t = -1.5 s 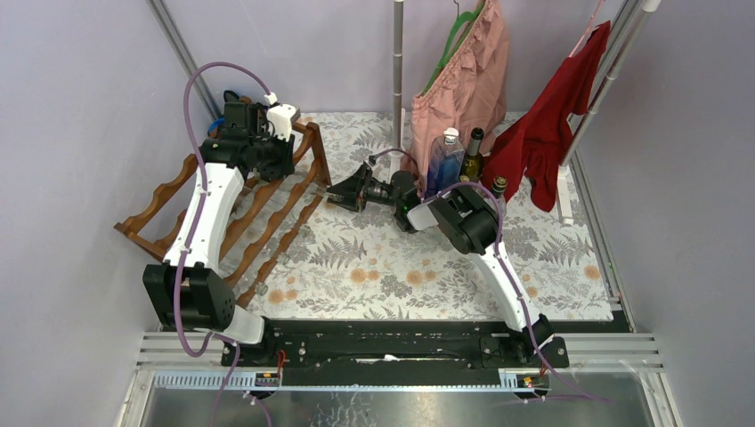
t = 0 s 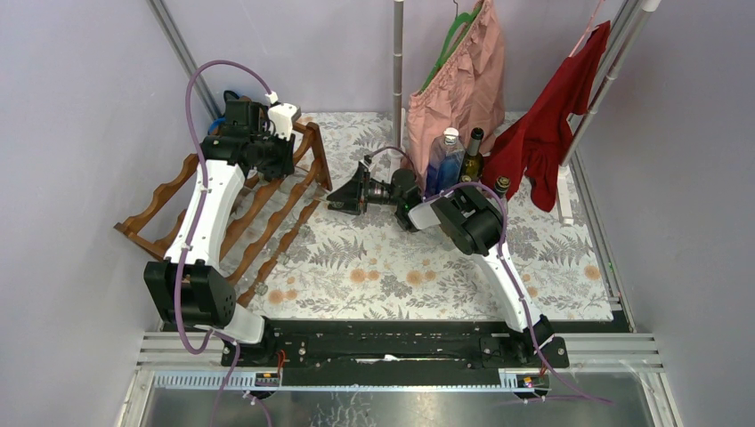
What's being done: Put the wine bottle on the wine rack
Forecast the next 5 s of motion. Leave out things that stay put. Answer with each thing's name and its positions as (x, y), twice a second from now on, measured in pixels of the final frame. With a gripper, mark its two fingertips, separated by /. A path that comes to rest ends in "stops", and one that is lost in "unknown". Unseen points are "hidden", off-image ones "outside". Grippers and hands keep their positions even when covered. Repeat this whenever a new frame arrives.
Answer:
robot's left gripper: (289, 168)/(294, 170) (289, 168)/(294, 170) (284, 168)/(304, 170) (251, 131)/(287, 123) (229, 149)/(241, 124) (254, 173)/(257, 144) (267, 186)/(273, 158) (272, 193)/(280, 168) (272, 191)/(279, 169) (272, 187)/(279, 169) (274, 185)/(281, 169)

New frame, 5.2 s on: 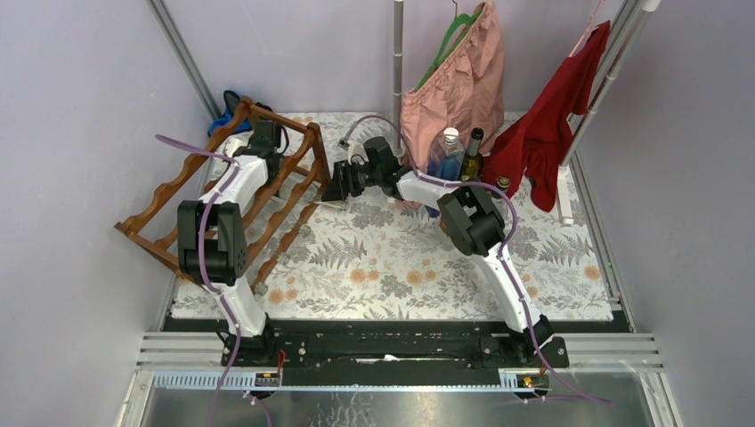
robot's left gripper: (274, 185)/(281, 169) (273, 167)/(285, 146) (239, 147)/(260, 130) (239, 142)/(267, 134) (240, 144)/(269, 140) (242, 145)/(272, 142) (248, 145)/(278, 143) stops
robot's right gripper: (322, 200)/(331, 196) (324, 202)/(333, 197) (325, 202)/(332, 195) (321, 199)/(328, 191) (326, 205)/(329, 201) (326, 210)/(330, 208) (324, 209)/(328, 210) (320, 203)/(323, 205) (321, 201)/(324, 203) (314, 199)/(318, 202) (311, 206)/(317, 206)

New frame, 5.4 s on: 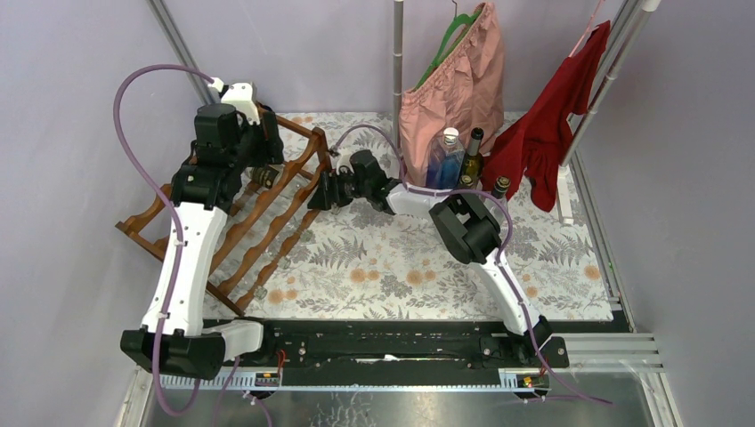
wooden wine rack: (232, 204) (232, 204) (232, 204) (232, 204) (232, 204) (232, 204) (232, 204) (233, 203) (238, 196) (243, 189) (247, 182)
glass bottle with dark label: (268, 179) (268, 179) (268, 179) (268, 179) (268, 179) (268, 179) (268, 179) (268, 178) (271, 171) (274, 164) (277, 157)
robot's left gripper: (252, 143)/(281, 142) (251, 140)/(281, 140) (248, 137)/(279, 137) (249, 139)/(280, 139) (249, 139)/(279, 139) (252, 137)/(282, 137) (275, 159)/(301, 162) (288, 171)/(298, 173) (298, 162)/(303, 164) (304, 140)/(310, 142) (279, 106)/(313, 110)
robot's right gripper: (309, 206)/(323, 202) (316, 210)/(331, 202) (327, 218)/(340, 206) (335, 221)/(340, 216) (328, 219)/(334, 214) (333, 222)/(345, 206) (350, 228)/(346, 207) (362, 211)/(355, 184) (387, 159)/(386, 131) (402, 154)/(404, 121) (423, 163)/(435, 132)

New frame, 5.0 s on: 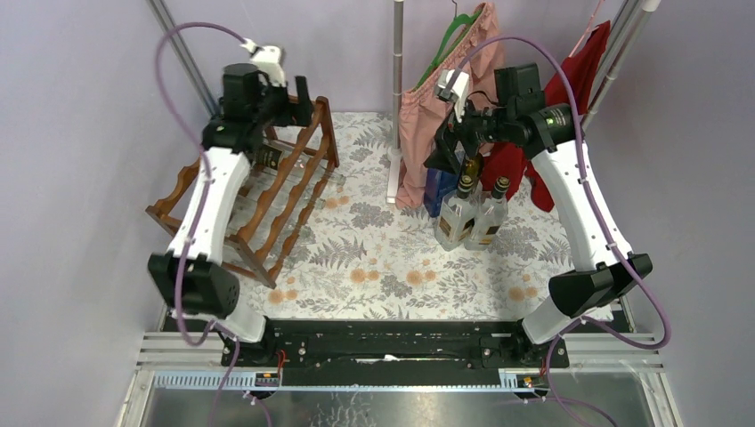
clear bottle with gold and black label: (455, 218) (455, 218) (455, 218) (446, 219) (431, 222) (409, 219) (395, 215) (382, 214) (369, 219) (355, 222) (352, 223)
robot's left gripper: (276, 104)/(311, 106) (270, 118)/(295, 111) (290, 120)/(307, 110) (292, 125)/(309, 115) (324, 137)/(342, 135) (374, 189)/(398, 209) (377, 202)/(399, 231) (384, 209)/(398, 232) (368, 223)/(372, 251) (365, 217)/(361, 246) (361, 214)/(355, 243)
robot's right gripper: (425, 163)/(437, 132) (453, 172)/(472, 145) (460, 200)/(477, 175) (457, 196)/(468, 183) (452, 197)/(458, 191) (424, 183)/(430, 180) (413, 178)/(418, 176) (411, 183)/(416, 181) (419, 208)/(423, 187) (415, 247)/(414, 230) (416, 243)/(417, 240)

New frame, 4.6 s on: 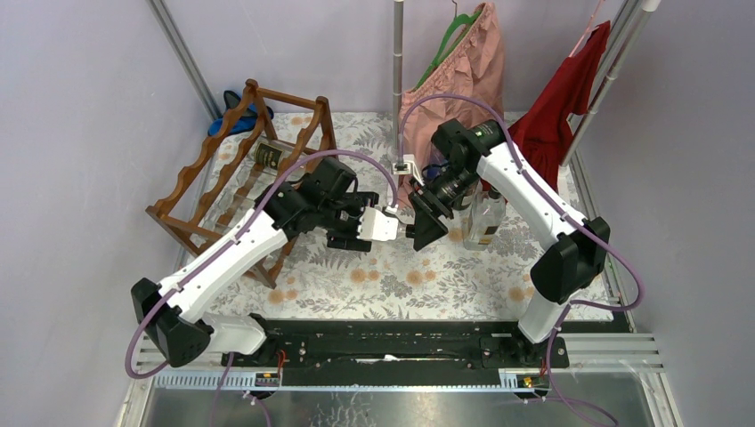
clear bottle with gold and black label: (352, 223) (352, 224) (352, 224) (362, 259) (389, 297) (389, 286) (387, 276) (376, 268) (364, 260) (358, 246) (364, 247)
robot's left gripper: (364, 214)/(359, 242) (360, 216)/(354, 244) (360, 216)/(355, 244) (357, 209)/(357, 249) (366, 166)/(380, 210) (367, 196)/(386, 230) (370, 228)/(392, 252) (388, 243)/(405, 263) (379, 238)/(387, 263) (376, 237)/(373, 264) (378, 241)/(375, 267)
robot's right gripper: (415, 248)/(415, 233) (415, 245)/(416, 241) (413, 247)/(414, 243) (413, 251)/(413, 249) (406, 246)/(408, 243) (399, 233)/(402, 230) (398, 220)/(402, 218) (399, 216)/(403, 214) (411, 234)/(411, 228) (416, 256)/(415, 253) (407, 255)/(411, 256)

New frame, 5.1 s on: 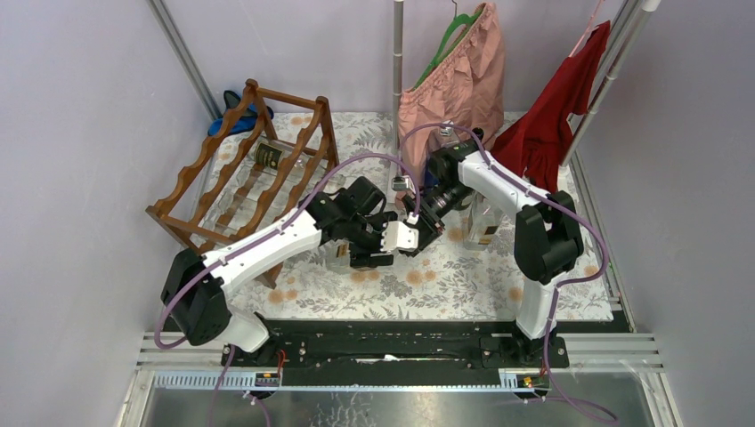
clear bottle with gold and black label: (365, 249) (365, 248) (365, 248) (364, 249) (360, 248) (376, 264) (407, 294) (395, 299) (371, 288) (355, 276) (356, 275)
robot's left gripper: (379, 241)/(376, 267) (382, 241)/(380, 267) (381, 243)/(379, 269) (380, 245)/(378, 271) (378, 246)/(378, 271) (373, 220)/(379, 257) (368, 150)/(393, 189) (366, 195)/(392, 222) (363, 215)/(388, 238) (370, 231)/(394, 255) (361, 232)/(388, 255)
robot's right gripper: (406, 254)/(411, 255) (404, 259)/(410, 259) (402, 260)/(411, 260) (401, 257)/(408, 257) (402, 258)/(407, 258) (400, 256)/(403, 256) (392, 246)/(395, 244) (393, 244)/(397, 243) (387, 231)/(391, 233) stops

